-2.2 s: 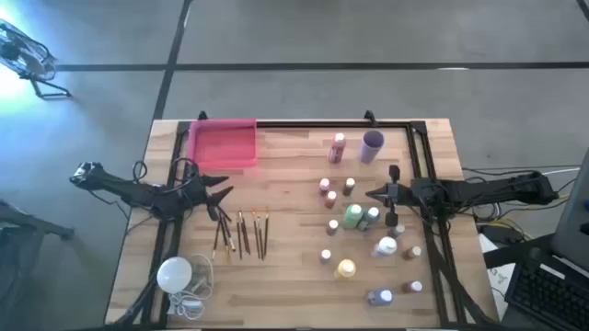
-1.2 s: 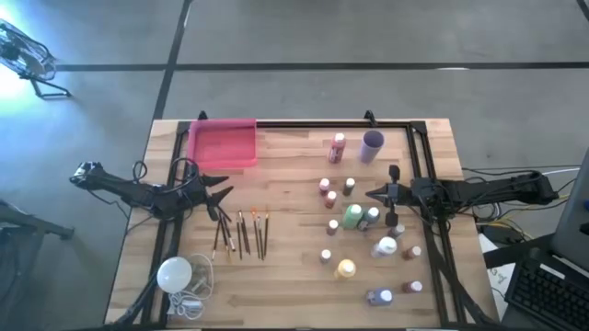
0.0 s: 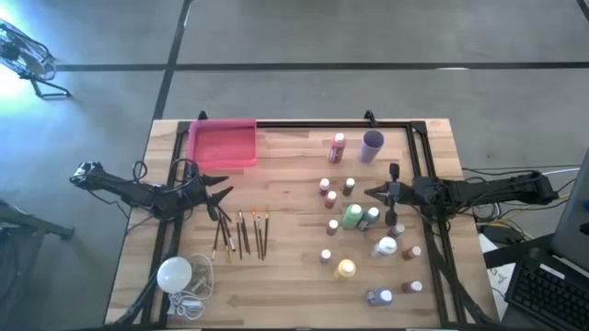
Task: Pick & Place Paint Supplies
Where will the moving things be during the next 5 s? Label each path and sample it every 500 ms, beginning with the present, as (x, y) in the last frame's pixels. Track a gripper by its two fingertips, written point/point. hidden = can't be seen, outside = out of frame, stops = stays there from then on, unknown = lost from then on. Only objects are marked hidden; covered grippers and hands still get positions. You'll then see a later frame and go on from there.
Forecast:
robot's left gripper: (230, 179)/(235, 189) (230, 179)/(235, 189) (230, 178)/(234, 188) (223, 166)/(229, 175) (216, 155)/(223, 165) stops
robot's right gripper: (364, 192)/(364, 192) (372, 175)/(372, 175) (374, 161)/(374, 161) (360, 150)/(360, 150) (359, 133)/(359, 133) (348, 135)/(353, 130) (335, 144)/(342, 135) (336, 144)/(343, 136) (338, 143)/(347, 134) (338, 143)/(346, 135) (332, 145)/(341, 136)

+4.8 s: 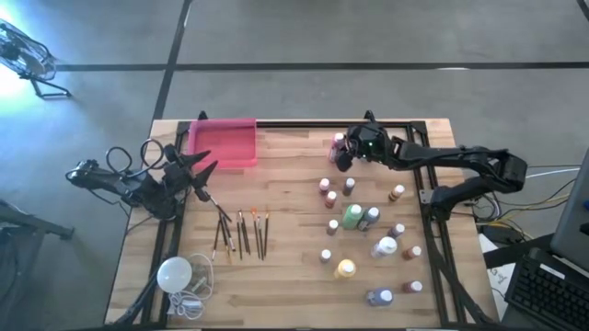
purple cup: (371, 146) (371, 146) (371, 146) hidden hidden hidden hidden (398, 145) stops

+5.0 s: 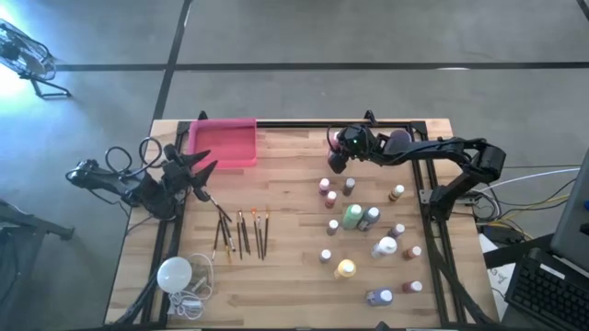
pink paint bottle: (335, 148) (335, 148) (335, 148) (335, 148) (335, 148) (335, 148) (332, 148) (319, 150) (309, 165) (307, 176) (306, 181)
robot's left gripper: (217, 155)/(223, 165) (217, 155)/(223, 165) (217, 155)/(223, 164) (217, 155)/(224, 165) (217, 155)/(224, 165) (217, 155)/(224, 165) (221, 160)/(227, 170) (226, 159)/(232, 169) (249, 155)/(252, 166) (281, 158)/(283, 169) (299, 161)/(300, 172)
robot's right gripper: (331, 149)/(337, 143) (330, 150)/(336, 143) (329, 151)/(337, 143) (328, 151)/(338, 141) (327, 150)/(336, 141) (328, 148)/(335, 142) (328, 148)/(334, 141) (312, 152)/(315, 145) (305, 171)/(306, 161) (303, 183)/(303, 172) (303, 185)/(302, 174)

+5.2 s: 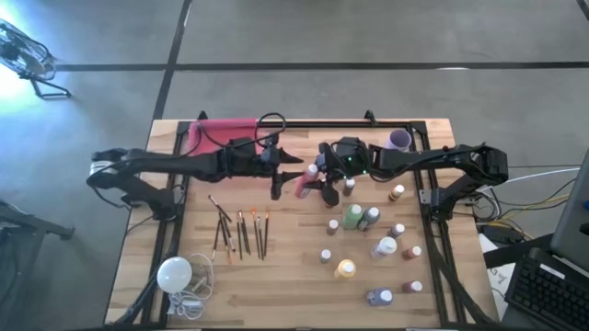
pink paint bottle: (306, 181) (306, 183) (306, 183) (306, 183) (304, 182) (286, 164) (256, 134) (243, 121) stops
robot's left gripper: (304, 161)/(305, 173) (313, 166)/(314, 178) (316, 166)/(316, 177) (316, 168)/(316, 176) (311, 168)/(311, 176) (292, 148)/(294, 156) (255, 121)/(259, 128) (238, 101)/(244, 106) (241, 102)/(247, 106) (239, 104)/(245, 108) (244, 107)/(250, 111)
robot's right gripper: (302, 186)/(302, 175) (302, 188)/(302, 177) (302, 188)/(302, 177) (303, 188)/(302, 177) (304, 190)/(303, 177) (304, 186)/(304, 170) (305, 171)/(309, 155) (310, 141)/(315, 130) stops

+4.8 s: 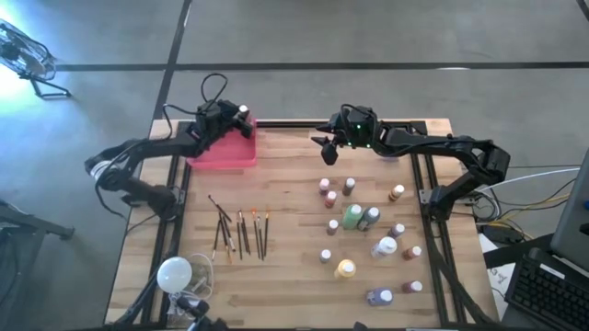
robot's left gripper: (243, 107)/(248, 111) (245, 108)/(250, 111) (244, 109)/(251, 113) (239, 105)/(250, 112) (240, 96)/(250, 104) (276, 120)/(283, 133) (299, 158)/(301, 173) (290, 175)/(292, 190) stops
robot's right gripper: (311, 138)/(316, 130) (313, 139)/(316, 133) (313, 139)/(316, 134) (313, 139)/(316, 134) (313, 139)/(316, 133) (310, 134)/(314, 128) (312, 140)/(317, 133) (322, 147)/(326, 140) (337, 172)/(339, 161) (357, 193)/(360, 182) (370, 195)/(375, 182)

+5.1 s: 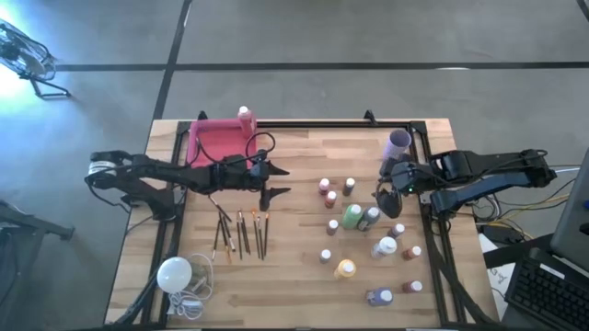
robot's right gripper: (374, 196)/(380, 183) (387, 204)/(394, 193) (389, 215)/(397, 203) (385, 219)/(394, 205) (383, 227)/(393, 211) (381, 229)/(392, 211) (378, 230)/(388, 213) (374, 228)/(384, 211) (369, 226)/(379, 208) (366, 225)/(375, 208) (366, 228)/(374, 211)

